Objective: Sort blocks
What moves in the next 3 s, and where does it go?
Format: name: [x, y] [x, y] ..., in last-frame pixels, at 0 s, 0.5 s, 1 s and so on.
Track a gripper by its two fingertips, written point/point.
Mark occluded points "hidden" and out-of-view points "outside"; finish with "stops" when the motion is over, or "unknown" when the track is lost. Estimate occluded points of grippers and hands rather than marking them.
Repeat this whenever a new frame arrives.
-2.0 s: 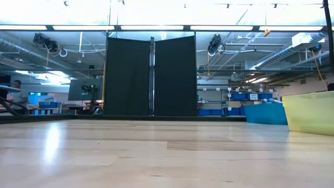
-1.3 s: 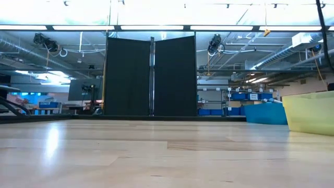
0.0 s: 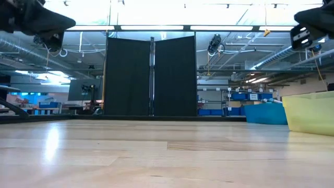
robot's left gripper: [74, 21]/[74, 21] [76, 34]/[76, 34] [73, 36]/[73, 36] [74, 31]/[74, 31] [78, 41]/[77, 41] stops
robot's right gripper: [296, 18]/[296, 18] [295, 22]/[295, 22] [307, 21]/[307, 21] [318, 16]/[313, 19] stops

